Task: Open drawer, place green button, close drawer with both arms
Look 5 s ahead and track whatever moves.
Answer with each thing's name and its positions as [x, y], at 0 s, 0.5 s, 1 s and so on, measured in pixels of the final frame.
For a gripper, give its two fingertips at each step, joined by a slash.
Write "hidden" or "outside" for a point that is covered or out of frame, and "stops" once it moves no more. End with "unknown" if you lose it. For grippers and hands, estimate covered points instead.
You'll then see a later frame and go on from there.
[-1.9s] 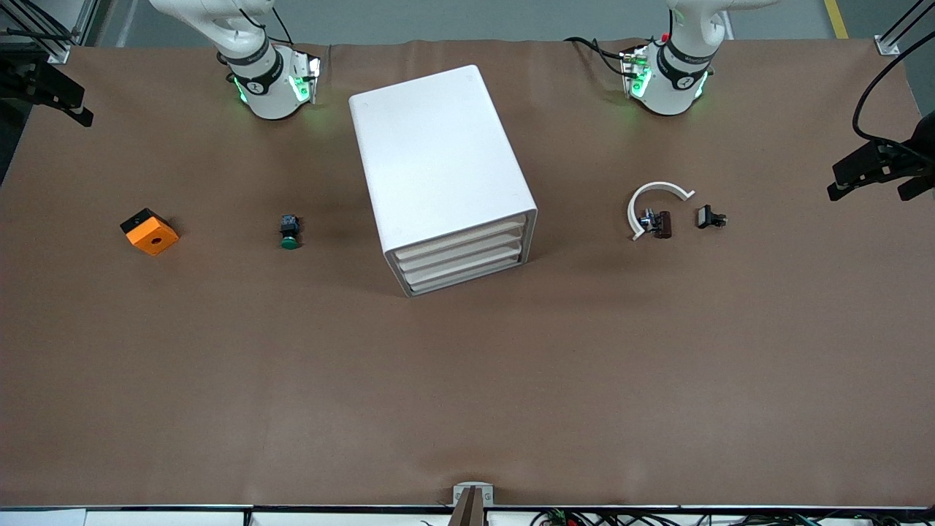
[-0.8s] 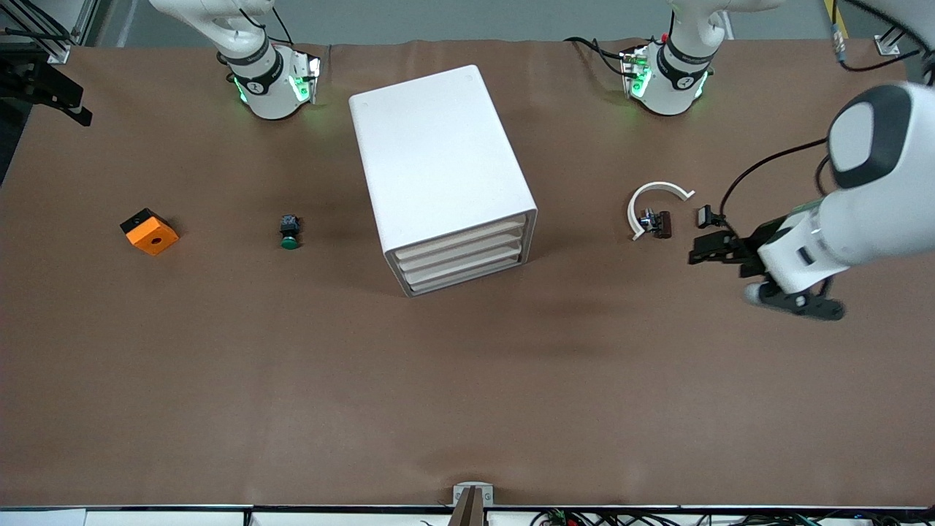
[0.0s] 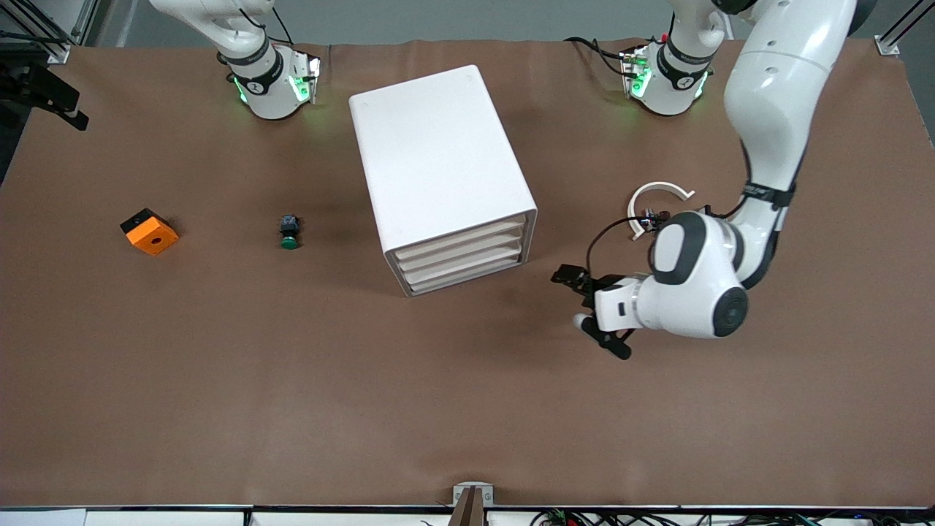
white drawer: [447, 225] [447, 225] [447, 225] [447, 225] [447, 225] [447, 225] [451, 233] [458, 247] [467, 268] [479, 297] [483, 308]
robot's left gripper: [555, 274]/[584, 296] [505, 265]/[529, 289] [491, 262]/[512, 287] [487, 259]/[504, 284] [485, 257]/[499, 280] [483, 254]/[493, 273] [483, 256]/[485, 261] [492, 272]/[494, 276] [507, 308]/[510, 313] [522, 341]/[526, 345] [527, 355]/[535, 363]
robot's right gripper: [20, 123]/[84, 125] [18, 124]/[82, 128] [18, 123]/[80, 130] [19, 124]/[80, 130] [20, 124]/[81, 130] [20, 124]/[81, 130] [21, 125]/[82, 130] [23, 126]/[84, 131] [22, 126]/[83, 131] [17, 124]/[79, 130] [28, 145]/[85, 153]

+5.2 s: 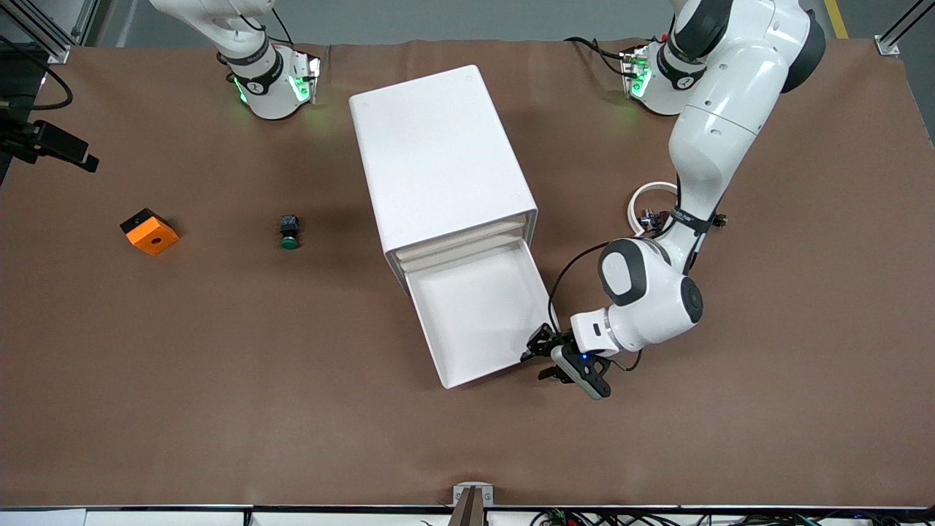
green push button: [289, 232] [289, 232] [289, 232] [289, 232] [289, 232] [289, 232] [289, 232] [289, 232] [286, 229] [249, 210] [247, 193]
robot's left gripper: [526, 356]/[541, 371] [520, 359]/[552, 383] [589, 332]/[626, 358] [700, 282]/[751, 300] [789, 241]/[850, 244] [821, 226]/[884, 223] [814, 224]/[878, 222] [815, 236]/[879, 232] stops
robot's right gripper: [38, 158]/[94, 166] [58, 167]/[114, 173] [143, 226]/[188, 229] [247, 245]/[288, 243] [264, 259]/[304, 256] [263, 250]/[300, 244] [263, 241]/[299, 236] [268, 237]/[299, 232] [284, 229]/[299, 228] [245, 212]/[264, 215] [223, 173]/[240, 185]

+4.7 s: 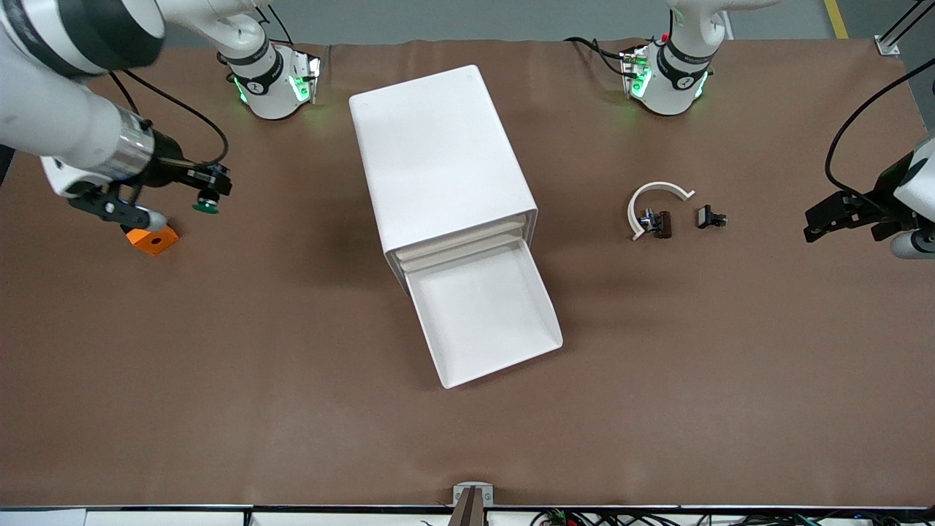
green push button: [209, 191] [281, 194] [363, 210] [441, 252] [453, 271] [444, 296] [451, 304] [466, 304] [477, 303] stops
robot's right gripper: [210, 184]/[230, 190] [248, 171]/[264, 186] [371, 195]/[380, 217] [449, 233]/[452, 255] [460, 258]/[460, 278] [453, 285]/[452, 305] [458, 293]/[457, 312] [475, 297]/[475, 315] [483, 295]/[485, 312] stops

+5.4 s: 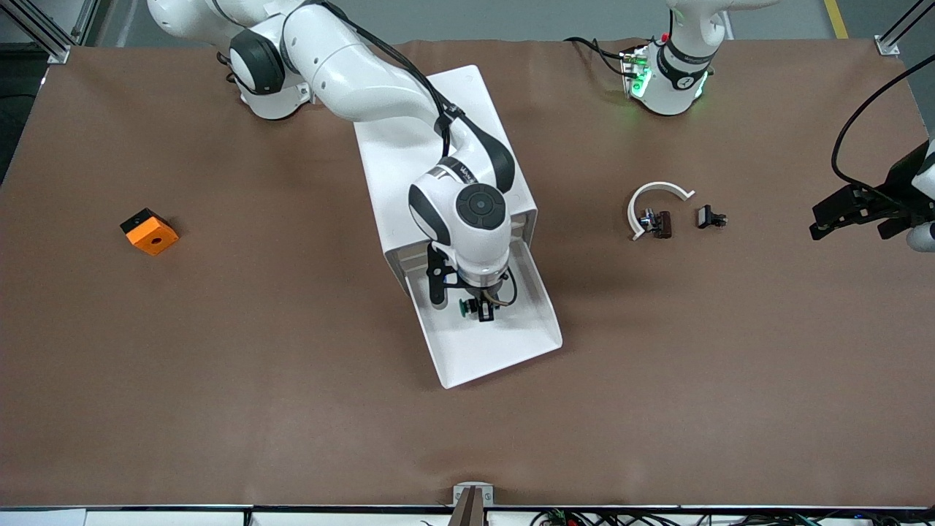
green push button: [479, 307] [462, 321] [463, 323] [466, 321] stops
robot's left gripper: [816, 234]/[880, 232] [815, 234]/[879, 232] [815, 234]/[879, 232] [815, 234]/[879, 232] [815, 234]/[879, 232] [815, 234]/[878, 232] [813, 234]/[877, 232] [780, 265]/[836, 265] [705, 317]/[755, 318] [621, 356]/[663, 348] [588, 369]/[625, 357]
robot's right gripper: [481, 299]/[483, 316] [466, 313]/[467, 331] [467, 314]/[469, 331] [471, 311]/[473, 328] [473, 310]/[476, 327] [474, 296]/[480, 335] [467, 290]/[471, 331] [436, 288]/[445, 334] [373, 273]/[406, 310] [249, 237]/[302, 256] [120, 229]/[184, 232]

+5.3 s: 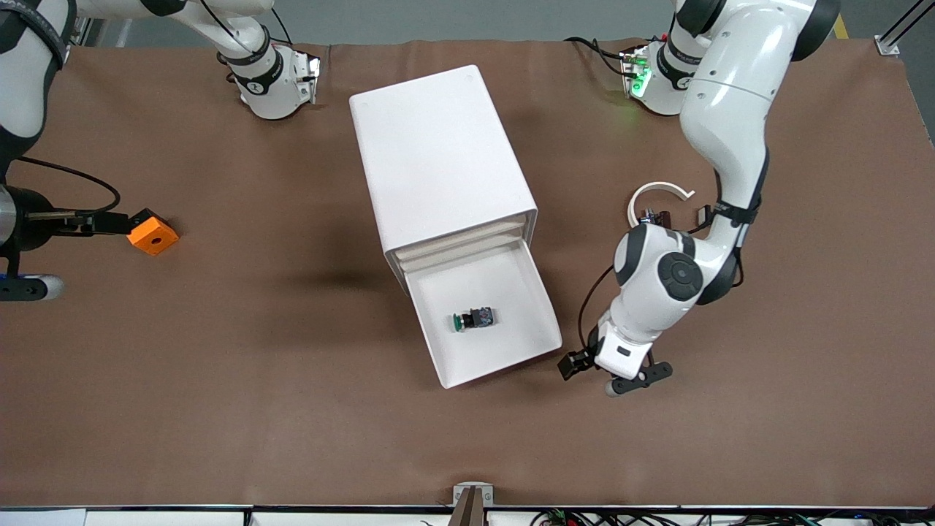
green push button: [472, 320] [469, 314] [465, 308] [461, 296] [454, 272] [451, 259] hidden hidden hidden hidden hidden
white drawer: [482, 308] [478, 303] [474, 298] [468, 286] [460, 264] [455, 247] [451, 235] [447, 225] stops
robot's left gripper: [567, 372]/[597, 361] [550, 366]/[553, 365] [539, 360]/[539, 360] [511, 346]/[511, 346] [491, 323]/[491, 323] [480, 301]/[481, 301] [474, 287]/[474, 287] [469, 275]/[469, 275] [460, 277]/[476, 272] [484, 308]/[524, 294] [586, 300]/[633, 290]
robot's right gripper: [63, 227]/[127, 227] [33, 206]/[99, 209] [43, 194]/[109, 195] [18, 180]/[86, 183] [16, 181]/[80, 183] [25, 147]/[87, 150] [25, 140]/[88, 142] [13, 136]/[75, 140] [6, 133]/[69, 139] [6, 126]/[69, 133] [14, 125]/[78, 130]

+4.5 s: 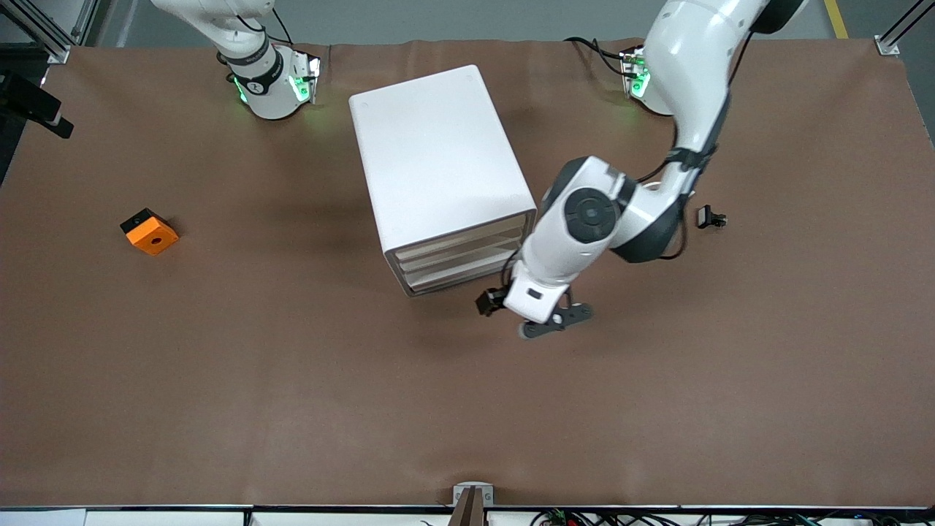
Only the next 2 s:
robot's left gripper: [488, 309]/[528, 296] [591, 299]/[639, 289] [691, 267]/[744, 260] [794, 221]/[853, 217] [842, 213]/[909, 208]
robot's right gripper: [6, 126]/[69, 133] [15, 125]/[78, 130] [24, 120]/[85, 125] [31, 118]/[91, 125] [35, 128]/[94, 135]

